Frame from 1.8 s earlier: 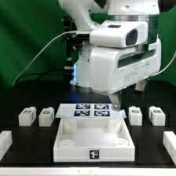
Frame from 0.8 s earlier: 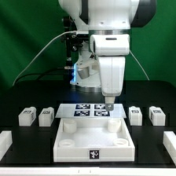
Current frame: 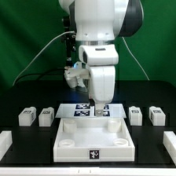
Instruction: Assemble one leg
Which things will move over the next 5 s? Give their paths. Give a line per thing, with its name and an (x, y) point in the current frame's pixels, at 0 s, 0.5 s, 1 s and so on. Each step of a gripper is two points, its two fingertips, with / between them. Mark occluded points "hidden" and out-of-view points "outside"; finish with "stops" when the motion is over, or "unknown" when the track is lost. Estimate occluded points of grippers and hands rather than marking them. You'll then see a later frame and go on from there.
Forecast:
white square tabletop: (94, 140) (94, 141) (95, 142) (99, 143) (103, 144) (116, 147) (130, 150) (135, 151) stops
gripper: (98, 115)/(92, 107) (94, 130)/(90, 120) (93, 127)/(92, 124) (92, 126)/(91, 125) (94, 126)/(94, 125) (126, 133)/(125, 132) (128, 135)/(127, 134) (128, 140)/(126, 130) (128, 142)/(125, 128) (127, 130)/(128, 118) (148, 111)/(163, 103)

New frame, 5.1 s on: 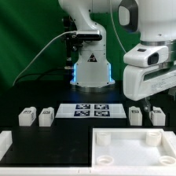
white table leg with tags: (157, 116) (157, 116) (157, 116) (157, 116) (157, 116) (158, 116) (161, 116) (161, 116) (162, 101) (169, 83) (168, 85)
gripper: (151, 110)/(168, 102) (151, 109)/(174, 105) (151, 111)/(174, 107) (151, 107)/(174, 104) (153, 110)/outside (151, 115)/(174, 112) (158, 114)/(168, 113) (158, 114)/(168, 113) (157, 100)/(167, 97) (163, 81)/(174, 78) (158, 80)/(171, 77)

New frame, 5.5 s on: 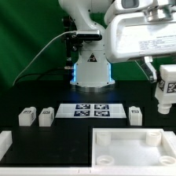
white table leg with tags: (167, 87) (170, 111) (171, 129) (170, 135) (169, 140) (170, 143) (170, 143) (170, 143) (170, 143) (170, 143) (171, 142)
gripper: (157, 82)/(171, 80) (157, 101)/(173, 99) (159, 128)/(173, 125) (162, 129)/outside (159, 135)/(173, 132) (162, 138)/outside (155, 141)/outside (153, 141)/outside (153, 135)/outside (166, 114)/outside (162, 124)/outside

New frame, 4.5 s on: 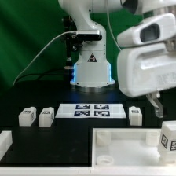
white table leg with tags: (170, 143) (171, 142) (171, 142) (171, 142) (170, 142) (168, 142) (167, 143) (166, 142) (168, 143) (169, 143) (170, 143)
gripper: (166, 114)/outside (162, 124)/outside (157, 120)/outside (152, 135)/outside (160, 134)/outside (160, 134)/outside (159, 133)/outside (162, 132)/(174, 137) (174, 132)/outside (159, 129)/outside (157, 134)/outside

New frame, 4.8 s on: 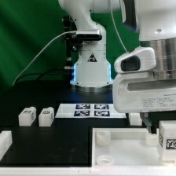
gripper: (157, 132)/outside (162, 133)/outside (166, 132)/outside (167, 133)/outside (161, 132)/outside (156, 135)/outside (156, 142)/outside (157, 140)/(174, 140) (155, 135)/(165, 139) (167, 131)/(173, 137) (150, 130)/outside

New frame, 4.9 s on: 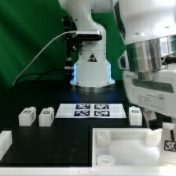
gripper: (155, 130)/outside (146, 134)/outside (153, 137)/outside (163, 134)/(174, 139) (172, 135)/(174, 142) (161, 134)/outside (152, 138)/outside (152, 136)/outside (163, 137)/outside (171, 138)/(174, 146) (174, 137)/(174, 146)

